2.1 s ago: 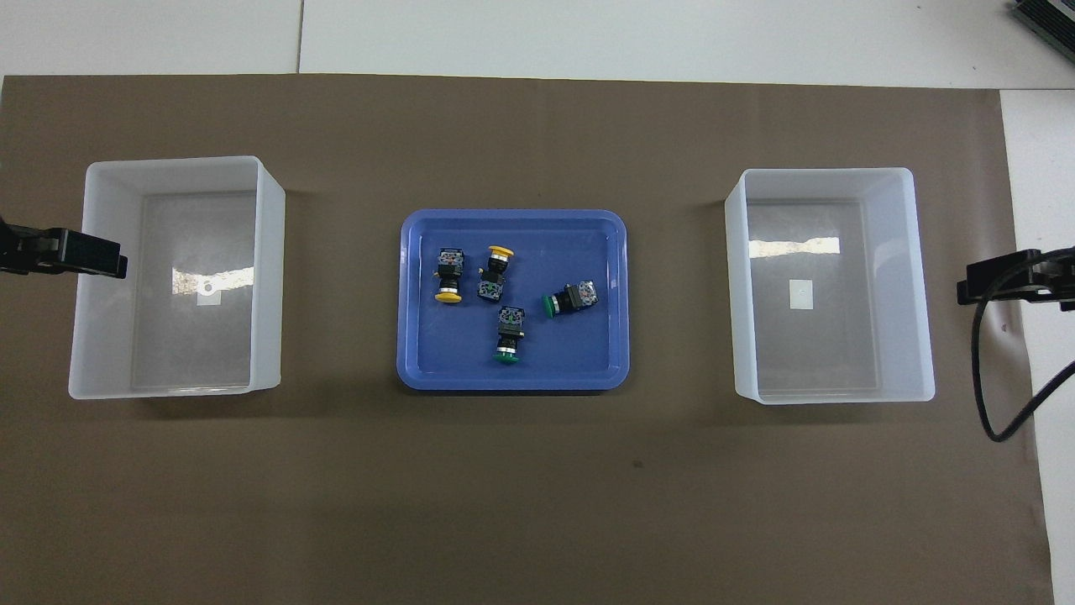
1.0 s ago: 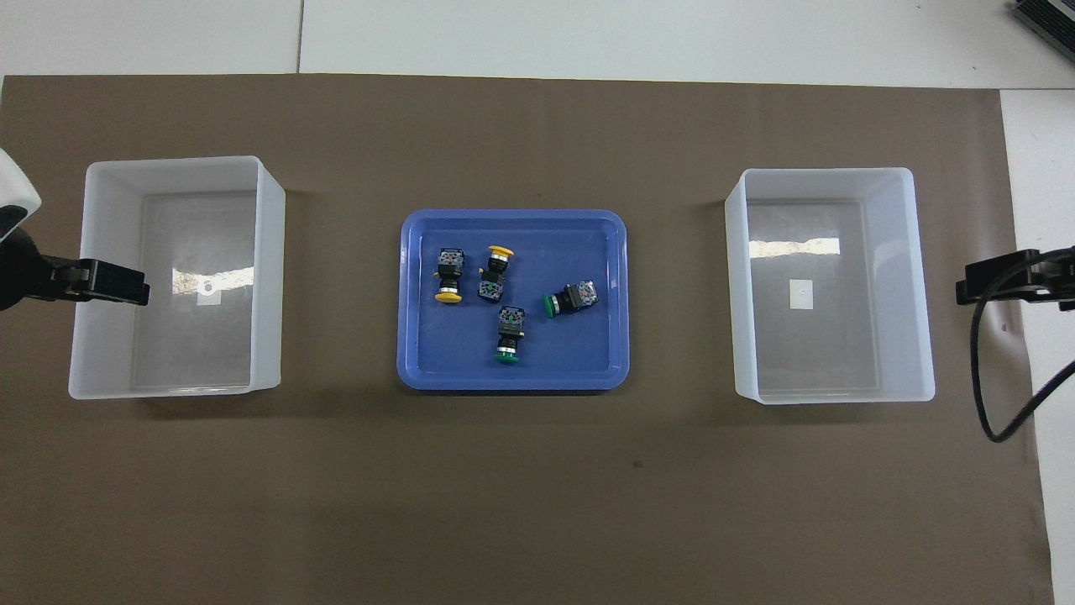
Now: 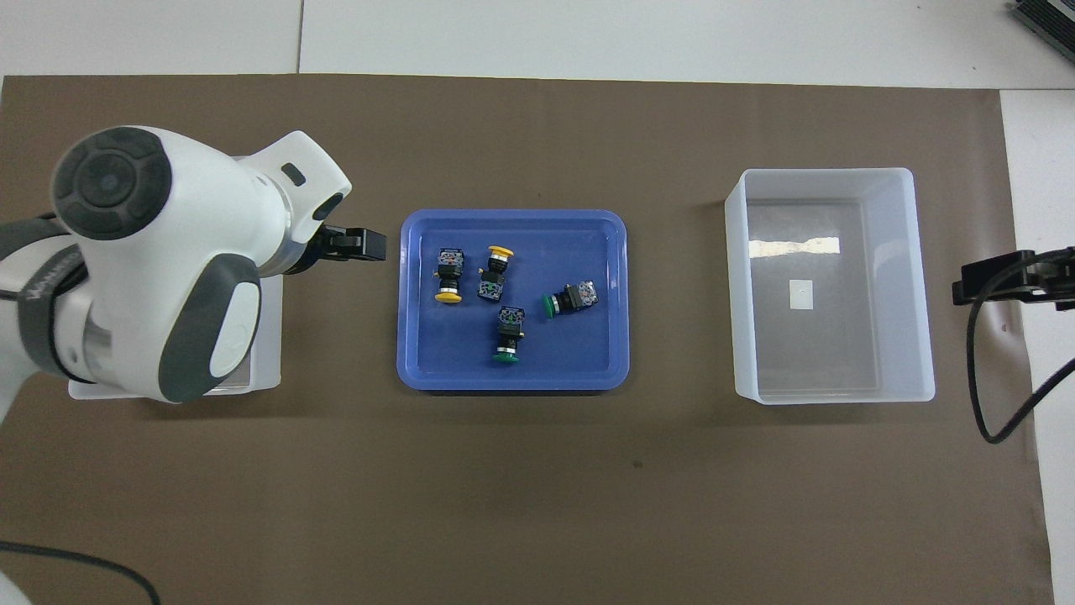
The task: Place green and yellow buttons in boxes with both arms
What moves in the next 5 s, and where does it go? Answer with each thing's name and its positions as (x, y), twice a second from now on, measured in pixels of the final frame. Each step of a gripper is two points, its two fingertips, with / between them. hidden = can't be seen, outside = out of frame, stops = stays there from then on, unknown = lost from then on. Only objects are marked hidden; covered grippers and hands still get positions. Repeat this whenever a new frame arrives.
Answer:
yellow push button: (448, 276) (448, 276) (448, 276) (449, 276) (426, 264) (323, 225) (207, 215) (169, 225) stops
robot's left gripper: (367, 248)/(295, 245) (451, 258)/(388, 254) (462, 260)/(408, 257) (468, 262)/(426, 261) (461, 261)/(436, 262) (328, 203)/(300, 207) (193, 198)/(164, 200) (182, 211)/(155, 213) (177, 216)/(139, 216) (155, 195)/(83, 192) (247, 200)/(177, 193)
robot's right gripper: (1059, 297)/(962, 293) (1059, 298)/(962, 293) (1057, 298)/(960, 294) (1040, 310)/(946, 306) (941, 296)/(854, 301) (762, 291)/(685, 291) (633, 282)/(570, 298) (604, 265)/(575, 319) (587, 272)/(578, 330) (580, 272)/(572, 323) (584, 288)/(577, 314)

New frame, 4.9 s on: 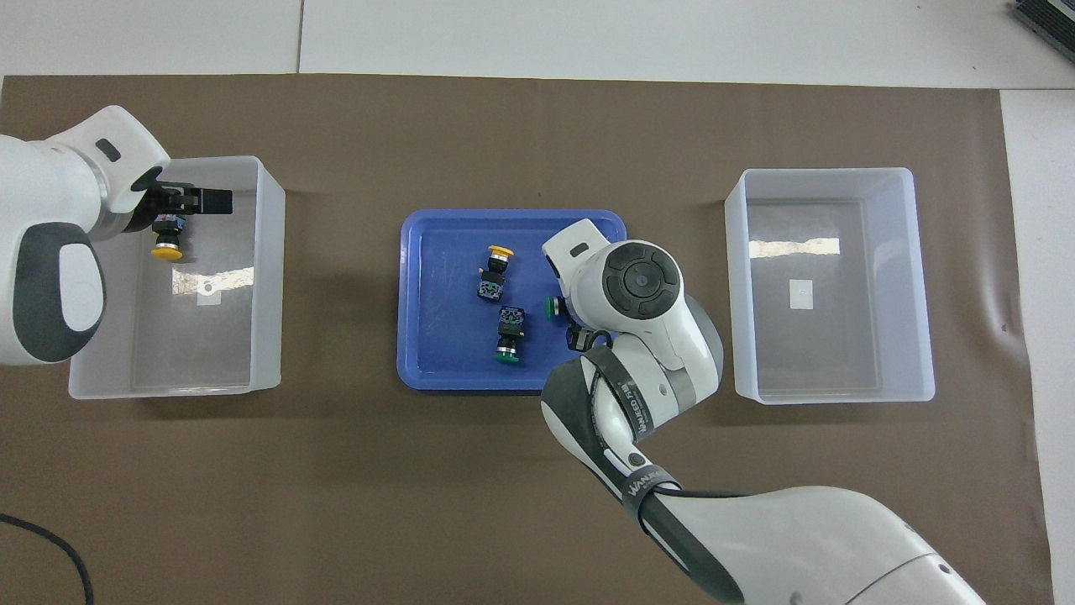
yellow push button: (494, 272) (494, 272) (494, 272) hidden hidden (370, 213) (257, 197) (200, 215) (207, 227) (215, 230) (215, 230)
green push button: (574, 302) (615, 273) (806, 233) (815, 248) (813, 260) (813, 264) hidden (813, 264) stops
green push button: (509, 334) (509, 334) (509, 334) (509, 334) (509, 334) (509, 334) (509, 334) (509, 334) hidden hidden (600, 277)
robot's left gripper: (219, 197)/(148, 192) (338, 215)/(270, 205) (468, 256)/(408, 247) (512, 272)/(455, 262) (500, 271)/(474, 268) (405, 219)/(376, 221) (266, 191)/(237, 197) (197, 216)/(168, 219) (218, 229)/(188, 231) (213, 224)/(148, 226) (208, 244)/(133, 242)
robot's right gripper: (581, 290)/(576, 316) (635, 261)/(620, 287) (829, 224)/(806, 244) (840, 254)/(815, 262) (835, 261)/(804, 267) (860, 242)/(797, 251) (751, 259)/(683, 255) (601, 296)/(538, 282) (541, 321)/(484, 309) (521, 325)/(496, 320) (608, 266)/(580, 263)

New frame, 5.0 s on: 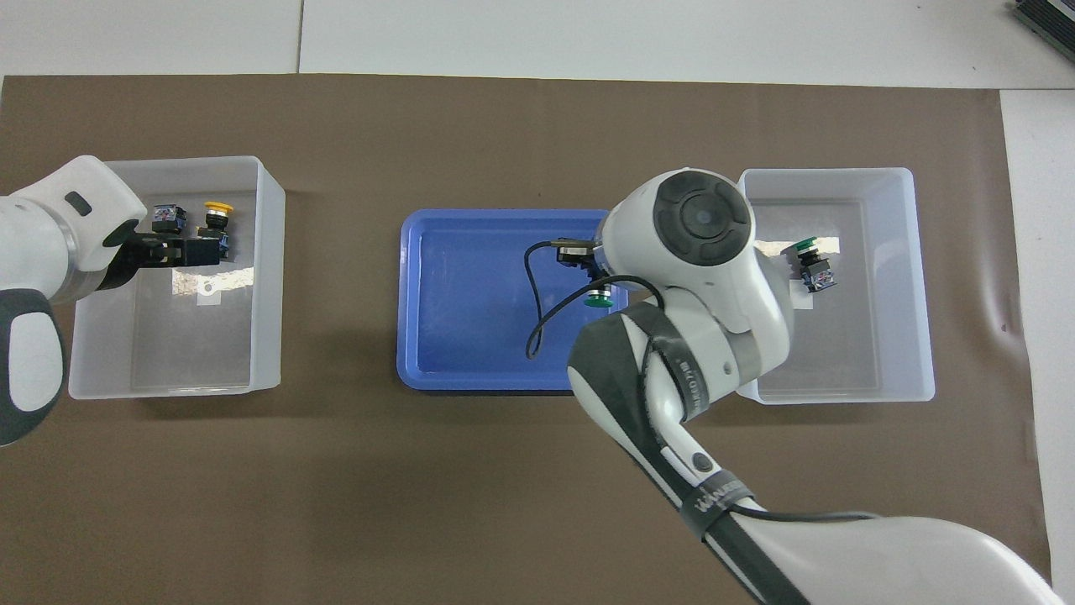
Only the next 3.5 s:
green push button: (600, 277) hidden (796, 308) stops
robot's left gripper: (209, 246)/(133, 243) (152, 217)/(62, 214) (142, 254)/(50, 252) stops
robot's right gripper: (619, 263)/(590, 260) (785, 246)/(757, 254) (806, 285)/(782, 294) (814, 292)/(778, 305) (846, 258)/(784, 271) (922, 257)/(847, 257) (1055, 283)/(966, 274) (1044, 286)/(953, 280)

